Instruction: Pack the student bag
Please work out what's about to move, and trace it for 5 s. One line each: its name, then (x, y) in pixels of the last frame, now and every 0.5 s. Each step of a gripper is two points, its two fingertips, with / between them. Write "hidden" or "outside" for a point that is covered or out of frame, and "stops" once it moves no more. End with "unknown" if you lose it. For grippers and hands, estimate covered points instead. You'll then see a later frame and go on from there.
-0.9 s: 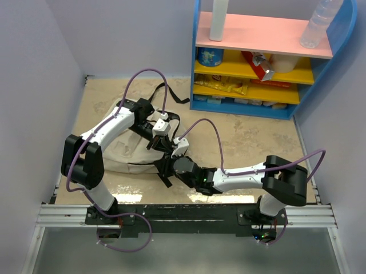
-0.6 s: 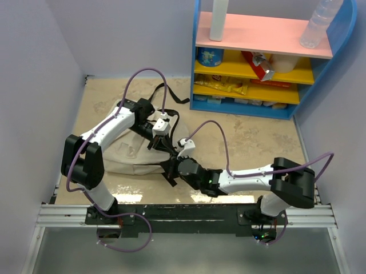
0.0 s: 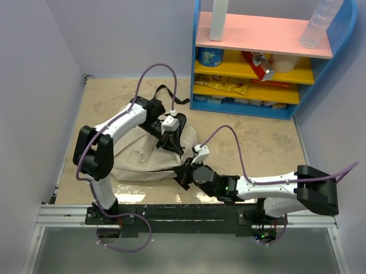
beige backpack with black straps: (150, 146) (157, 151) (159, 153) (159, 154) (158, 155) (158, 155) (159, 156) (162, 160) stops
robot's left gripper: (183, 152)/(182, 153) (188, 145)/(188, 146) (194, 132)/(194, 133) (194, 129)/(194, 130) (198, 134)/(198, 135) (198, 136)/(198, 137) (200, 138)/(199, 139) (202, 135)/(202, 136) (198, 130)/(198, 130) (194, 125)/(194, 125) (193, 127)/(193, 128)
robot's right gripper: (174, 169)/(174, 169) (182, 176)/(182, 176) (179, 184)/(179, 184) (179, 181)/(195, 170) (189, 159)/(203, 154) (189, 149)/(196, 146) (196, 150)/(196, 150) (201, 158)/(202, 158) (205, 159)/(205, 159) (192, 145)/(209, 139) (191, 131)/(195, 127)

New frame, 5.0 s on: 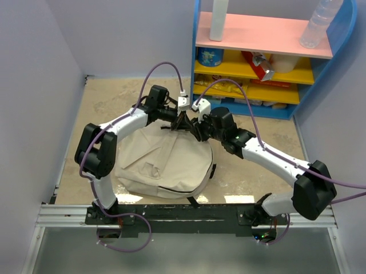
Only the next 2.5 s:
beige backpack with black straps: (164, 160) (164, 160) (165, 160) (169, 159) (172, 158) (178, 155)
robot's left gripper: (193, 127)/(193, 128) (193, 127)/(193, 128) (194, 126)/(194, 127) (194, 123)/(194, 123) (181, 122)/(181, 123) (169, 100)/(177, 115)
robot's right gripper: (191, 131)/(195, 127) (193, 136)/(204, 127) (199, 139)/(201, 137) (208, 136)/(208, 136) (209, 134)/(210, 134) (212, 132)/(226, 131)

